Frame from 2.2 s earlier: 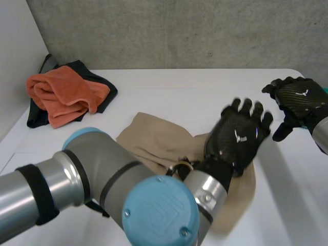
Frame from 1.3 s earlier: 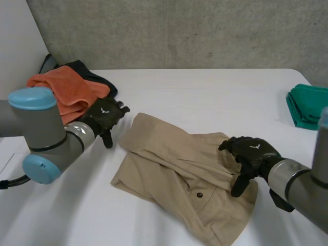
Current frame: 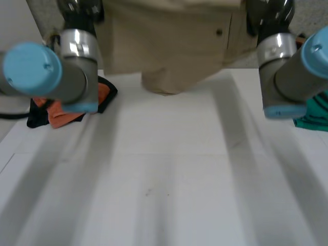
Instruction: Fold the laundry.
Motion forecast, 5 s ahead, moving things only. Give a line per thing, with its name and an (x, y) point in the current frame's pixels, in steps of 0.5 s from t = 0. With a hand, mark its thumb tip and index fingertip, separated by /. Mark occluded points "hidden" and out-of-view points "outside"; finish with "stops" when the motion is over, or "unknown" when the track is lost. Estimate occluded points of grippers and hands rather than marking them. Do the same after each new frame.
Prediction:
tan shorts: (174, 34) (180, 110) (184, 172) (184, 172) (184, 172) (184, 172) (183, 172) (184, 174) (188, 179) (192, 183) (199, 166)
left robot hand: (100, 16)/(99, 3) (116, 114)/(124, 96) (127, 174)/(144, 147) (135, 135)/(151, 105) (149, 131)/(157, 115) (142, 129)/(148, 116) (126, 130)/(132, 115) (124, 155)/(130, 141) (129, 194)/(136, 181) (133, 233)/(141, 221) (152, 179)/(160, 166)
right robot hand: (251, 32)/(246, 8) (254, 123)/(247, 107) (256, 195)/(247, 184) (255, 193)/(245, 181) (253, 195)/(243, 183) (253, 194)/(243, 183) (252, 194)/(242, 182) (256, 197)/(245, 184) (264, 205)/(253, 191) (272, 214)/(260, 197) (269, 179)/(257, 155)

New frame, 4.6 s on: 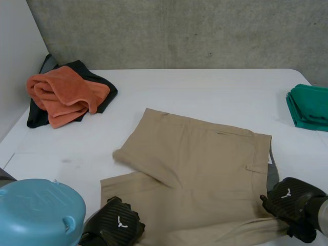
tan shorts: (193, 183) (200, 161) (206, 143) (214, 145) (218, 144) (200, 146) (198, 152) (198, 153) (198, 153) (197, 152) (195, 141)
left robot hand: (134, 241)/(142, 229) (156, 164)/(164, 151) (169, 110)/(178, 85) (154, 136)/(168, 88) (146, 151)/(161, 99) (167, 142)/(182, 94) (175, 152)/(191, 110) (168, 169)/(186, 131) (170, 156)/(194, 111) (181, 154)/(216, 99) (184, 155)/(224, 96)
right robot hand: (274, 215)/(262, 199) (268, 170)/(256, 144) (265, 145)/(252, 109) (280, 150)/(267, 119) (253, 135)/(242, 119) (205, 149)/(194, 119) (229, 153)/(216, 114) (228, 161)/(214, 124) (229, 164)/(212, 122) (217, 174)/(199, 129) (208, 158)/(194, 125)

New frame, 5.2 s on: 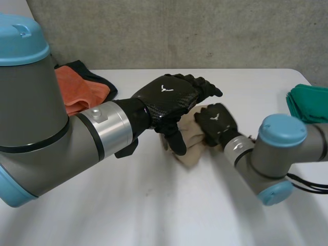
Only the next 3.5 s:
tan shorts: (194, 134) (251, 116) (309, 97) (310, 105) stops
orange towel: (67, 95) (67, 95) (67, 95) (67, 95) (67, 95) (67, 95) (99, 104) (131, 113)
left robot hand: (182, 153)/(221, 95) (180, 153)/(219, 95) (179, 153)/(216, 95) (180, 153)/(217, 94) (179, 147)/(218, 85) (72, 64)/(93, 26) (106, 90)/(121, 58) (140, 117)/(150, 90)
right robot hand: (208, 142)/(196, 118) outside outside outside outside (227, 152)/(202, 104) (239, 157)/(217, 111) (251, 162)/(231, 118)

